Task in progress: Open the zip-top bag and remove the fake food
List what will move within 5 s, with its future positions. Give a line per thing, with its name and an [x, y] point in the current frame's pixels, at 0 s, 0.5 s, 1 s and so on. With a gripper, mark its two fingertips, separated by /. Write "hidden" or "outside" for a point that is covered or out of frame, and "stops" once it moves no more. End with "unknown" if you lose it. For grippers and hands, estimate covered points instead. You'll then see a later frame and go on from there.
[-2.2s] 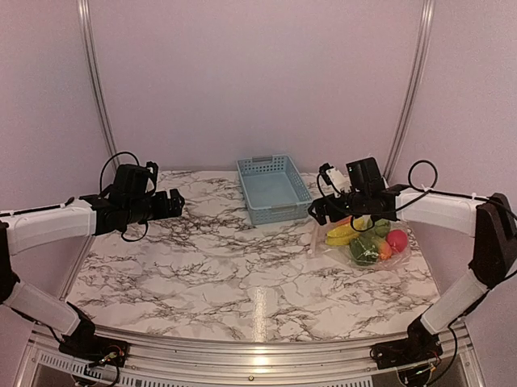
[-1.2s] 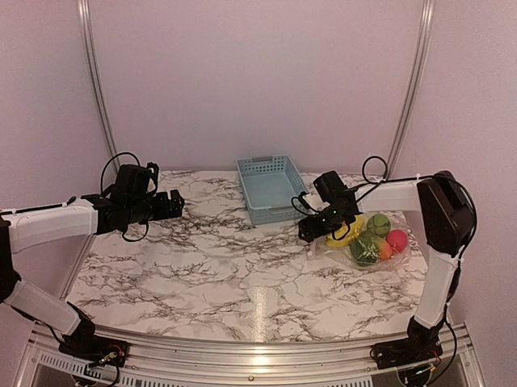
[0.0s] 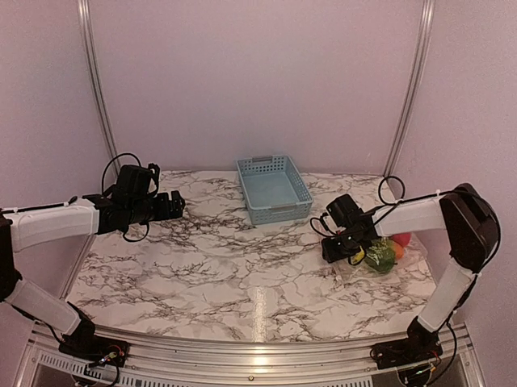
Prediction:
clear zip-top bag: [376, 253] [364, 254] [335, 262] [326, 260] [324, 262] [322, 263] [302, 255] [276, 243] [260, 235] stops
toy orange: hidden hidden [310, 248] [301, 249] [298, 251] [294, 251] [273, 240] [251, 229] [239, 226] [239, 228] [238, 231]
yellow toy bananas: [359, 250] [351, 251] [330, 260] [321, 262] [316, 265] [311, 267] [289, 257] [264, 247] [249, 243] stops
red toy fruit: [400, 236] [397, 236] hidden [356, 248] [349, 252] [342, 254] [322, 254] hidden hidden hidden hidden
dark green toy vegetable: [380, 256] [371, 257] [356, 265] [347, 271] [342, 275] [338, 277] [318, 272] [293, 263] [279, 257] [279, 255] [279, 252]
small peach-coloured toy fruit: [395, 251] [387, 252] [374, 252] hidden hidden hidden hidden hidden hidden hidden hidden
robot's left gripper: [156, 208]/[184, 203] [160, 206]/[187, 202] [180, 204]/[203, 208] [231, 234]/[246, 264] [272, 234]/[280, 268] [283, 250]/[284, 256] [264, 230]/[264, 230] [242, 206]/[243, 206] [235, 202]/[235, 202] [234, 202]/[235, 202] [235, 187]/[248, 208]
robot's right gripper: [323, 257]/[334, 254] [320, 256]/[320, 256] [305, 269]/[305, 269] [297, 257]/[297, 257] [296, 257]/[296, 257] [293, 255]/[293, 255] [287, 211]/[296, 196] [299, 207]/[307, 186] [296, 235]/[303, 212] [290, 220]/[291, 218] [287, 213]/[287, 213]

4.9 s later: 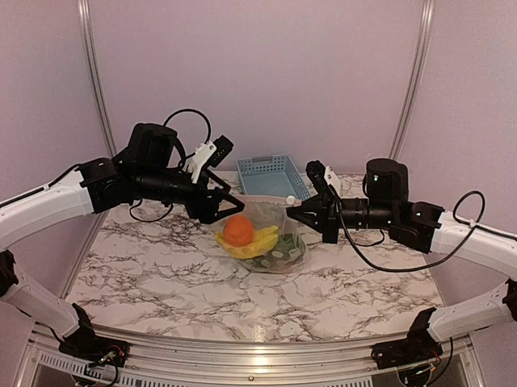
clear zip-top bag: [258, 233] [259, 236] [260, 236] [259, 238] [257, 241] [261, 239] [271, 234] [272, 233] [267, 238] [263, 244] [247, 240]
toy orange: [238, 231] [238, 232] [241, 233] [240, 236] [238, 242] [241, 241] [251, 235] [252, 236] [248, 244] [245, 252] [231, 255]
yellow toy bananas: [248, 244] [248, 245] [250, 246] [252, 248] [254, 251] [258, 251] [266, 247] [269, 247] [267, 252] [267, 254] [251, 256]
dark green toy vegetable: [279, 252] [280, 254] [282, 256] [284, 254] [287, 253] [289, 253] [296, 252] [297, 252] [296, 254] [296, 256] [279, 255]
robot's left gripper: [230, 191]/[244, 208] [270, 186]/[275, 209] [292, 192]/[294, 207] [296, 196]/[296, 203] [292, 201]/[292, 204] [273, 202]/[274, 204] [232, 200]/[233, 202] [209, 205]/[210, 208] [223, 181]/[230, 201] [240, 209]/[244, 223] [229, 213]/[229, 213]
robot's right gripper: [287, 213]/[287, 213] [287, 215]/[287, 215] [288, 213]/[288, 213] [289, 213]/[289, 213] [292, 215]/[292, 215] [296, 215]/[296, 215] [311, 202]/[311, 202] [314, 200]/[314, 200] [294, 212]/[294, 212] [293, 214]/[293, 214] [277, 207]/[277, 207]

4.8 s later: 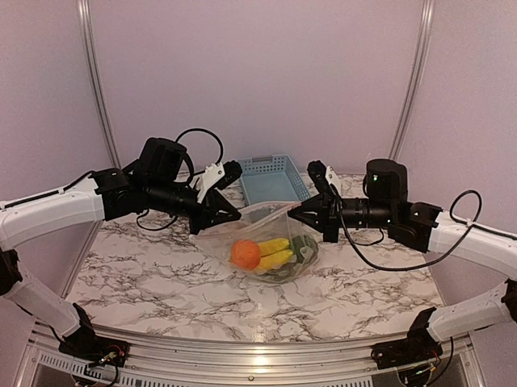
clear zip-top bag: [260, 244] [213, 234] [161, 231] [180, 255] [198, 267] [196, 271] [193, 273] [190, 274] [187, 275] stops
toy orange: [245, 254] [202, 255] [169, 252] [197, 275] [215, 280] [215, 283] [213, 285] [210, 285] [206, 286] [199, 286] [197, 288]
yellow toy bananas: [265, 256] [215, 253] [160, 247] [182, 267] [202, 276] [202, 279] [203, 279] [199, 280] [194, 281] [190, 280] [190, 280]
red toy fruit: hidden hidden hidden [155, 256] [162, 256] [162, 258] [160, 259] hidden hidden hidden [164, 248]
dark green toy vegetable: [296, 256] [261, 255] hidden hidden hidden hidden hidden hidden hidden hidden hidden
robot's left gripper: [240, 217]/[240, 217] [198, 190]/[198, 190] [152, 187]/[152, 187] [199, 222]/[199, 222] [232, 240]/[233, 240] [231, 249]/[232, 249] [225, 247]/[225, 247] [226, 251]/[226, 251] [226, 253]/[226, 253] [224, 256]/[224, 256] [223, 259]/[223, 259]
robot's right gripper: [288, 213]/[288, 213] [227, 193]/[227, 193] [169, 192]/[169, 192] [213, 225]/[215, 220] [245, 218]/[250, 208] [231, 270]/[234, 260] [231, 282]/[237, 263] [217, 289]/[221, 269] [207, 294]/[212, 274] [211, 294]/[214, 282] [219, 287]/[224, 276]

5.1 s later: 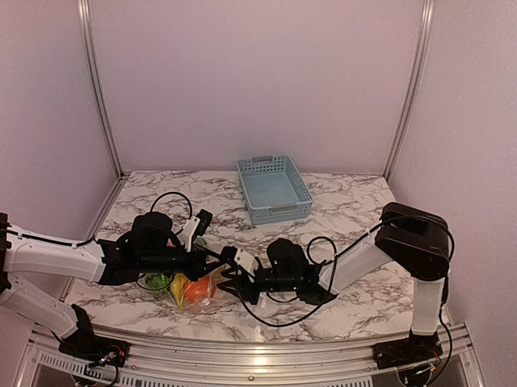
clear zip-top bag: [184, 274] [182, 277] [185, 276] [188, 276] [188, 277] [186, 277] [191, 278] [194, 273] [197, 270] [199, 273] [200, 276]
toy orange: [197, 289] [195, 293] [195, 292] [198, 292] [205, 288] [210, 284] [227, 283] [254, 277] [272, 240] [274, 175] [272, 185]
yellow toy bananas: [190, 280] [190, 281] [193, 281] [195, 281] [194, 281] [193, 280] [195, 280] [195, 278] [196, 278] [198, 279] [200, 279]
robot's left gripper: [225, 261]/[225, 261] [228, 269]/[228, 269] [194, 254]/[205, 258] [180, 290]/[182, 290] [190, 297]/[191, 297] [190, 286]/[198, 287] [174, 256]/[189, 256] [170, 256]/[188, 256] [171, 254]/[190, 253] [175, 251]/[193, 250] [175, 245]/[194, 244]
robot's right gripper: [218, 286]/[222, 276] [208, 291]/[214, 275] [211, 298]/[217, 279] [212, 304]/[218, 282] [205, 305]/[212, 276] [205, 294]/[211, 276] [222, 295]/[229, 277] [247, 285]/[256, 268] [266, 242]/[278, 229] [267, 177]/[281, 171] [266, 189]/[280, 185]

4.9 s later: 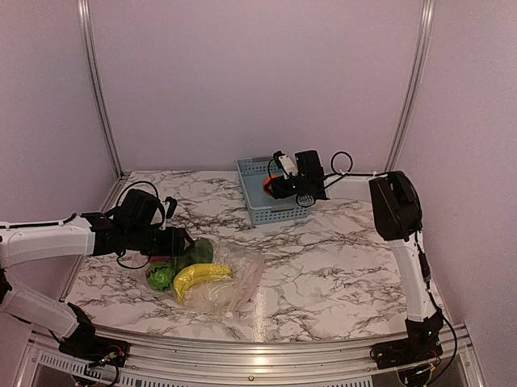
clear zip-top bag: [200, 276] [200, 276] [200, 276] [200, 276] [199, 275] [197, 268] [195, 266] [193, 267] stops
toy orange: [272, 185] [271, 189] [270, 185] [261, 176] stops
robot's left gripper: [175, 245]/[194, 245] [190, 239]/[209, 243] [223, 243]/[243, 253] [247, 262]/[267, 279] [243, 270]/[246, 273] [237, 251]/[237, 251] [240, 247]/[240, 247] [239, 243]/[239, 243] [241, 242]/[241, 242] [240, 241]/[241, 241] [242, 248]/[242, 248]
robot's right gripper: [267, 188]/[280, 184] [264, 185]/[285, 179] [304, 144]/[321, 145] [312, 189]/[324, 190] [307, 255]/[317, 252] [279, 259]/[285, 256] [237, 247]/[240, 247] [240, 258]/[244, 259] [226, 254]/[233, 257] [221, 255]/[232, 260] [227, 264]/[231, 266]

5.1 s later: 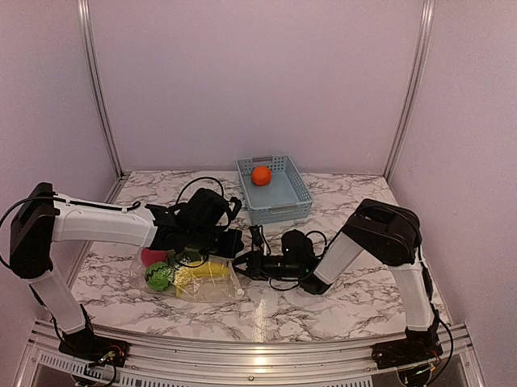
yellow toy bananas: [200, 275] [200, 277] [200, 279] [201, 279] [204, 272] [244, 264] [271, 232] [282, 166] [274, 158] [274, 158] [275, 172]
robot's left gripper: [242, 248]/[242, 248] [245, 254]/[245, 254] [248, 261]/[248, 261] [247, 262]/[247, 262] [244, 254]/[244, 254] [241, 250]/[241, 250] [239, 249]/[239, 249] [238, 247]/[238, 247] [237, 243]/[237, 243] stops
robot's right gripper: [228, 265]/[231, 266] [234, 268]/[239, 266] [226, 287]/[232, 275] [226, 282]/[229, 276] [231, 272]/[234, 268] [269, 268]/[273, 264] [304, 235]/[309, 232] [311, 169]/[316, 168] [288, 164]/[292, 163] [289, 166]/[293, 166] [284, 170]/[295, 169]

